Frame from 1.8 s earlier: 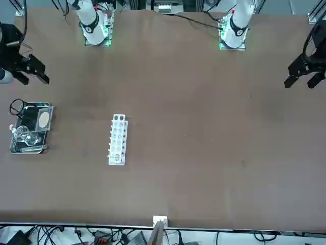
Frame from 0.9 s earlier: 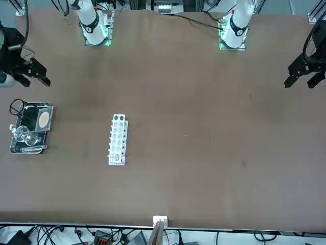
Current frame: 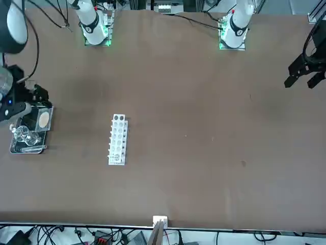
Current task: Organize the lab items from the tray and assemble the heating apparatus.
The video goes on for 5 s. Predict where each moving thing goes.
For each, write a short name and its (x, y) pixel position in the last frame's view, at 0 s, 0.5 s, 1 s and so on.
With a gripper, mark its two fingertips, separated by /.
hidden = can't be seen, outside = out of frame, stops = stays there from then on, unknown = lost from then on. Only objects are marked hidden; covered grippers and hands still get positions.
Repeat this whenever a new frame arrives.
left gripper: (35, 113)/(51, 107) (29, 138)/(44, 121) (36, 151)/(44, 131) (39, 152)/(45, 133) (42, 152)/(46, 134) (43, 153)/(47, 136) (44, 153)/(48, 137) (45, 153)/(48, 139) (45, 153)/(48, 141) (45, 153)/(48, 143) (45, 153)/(47, 145)

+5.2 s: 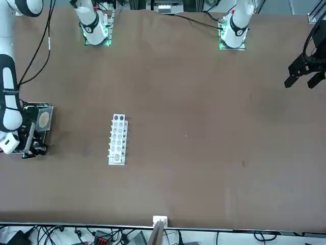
clear glass test tube: (34, 149) (30, 153) (29, 156) (44, 158) (64, 159) (87, 158) (104, 155) (110, 155) (111, 156) stops
left gripper: (45, 153)/(46, 146) (39, 158)/(41, 151) (37, 163)/(39, 155) (50, 164)/(52, 156) (67, 165)/(69, 156) (85, 163)/(87, 154) (101, 159)/(103, 150) (108, 158)/(110, 148) stops

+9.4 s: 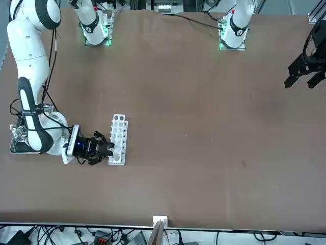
left gripper: (113, 154)/(114, 145) (112, 156)/(114, 143) (111, 158)/(114, 142) (105, 160)/(109, 141) (85, 160)/(89, 139) (64, 157)/(68, 136) (39, 148)/(44, 128) (18, 139)/(23, 121) (17, 137)/(20, 126) (16, 135)/(18, 130) (17, 135)/(17, 133)

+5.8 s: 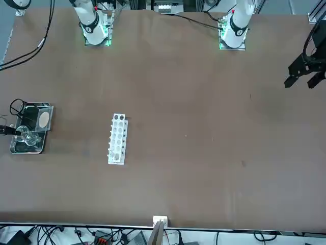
glass alcohol lamp: (25, 135) (25, 135) (25, 135) (25, 135) (24, 135) (24, 137) (24, 139) (22, 142) (26, 146) (54, 141) (79, 134)
left gripper: (20, 134)/(21, 132) (22, 132)/(22, 130) (23, 132)/(23, 129) (24, 131)/(24, 129) (25, 131)/(25, 129) (23, 133)/(23, 131) (20, 135)/(20, 132) (19, 139)/(20, 137) (26, 144)/(27, 141) (55, 139)/(55, 136) (81, 133)/(81, 130)

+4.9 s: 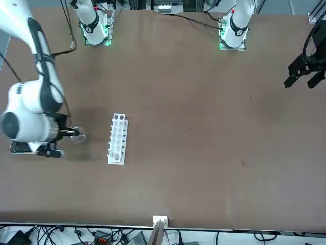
glass alcohol lamp: (77, 135) (85, 130) (86, 127) (82, 126) stops
left gripper: (79, 134)/(79, 131) (87, 128)/(87, 125) (88, 124)/(88, 121) (84, 124)/(84, 121) (83, 124)/(83, 121) (82, 124)/(83, 121) (61, 123)/(62, 120) (36, 121)/(40, 118) (19, 120)/(18, 111) (15, 122)/(12, 109) (14, 121)/(13, 109)

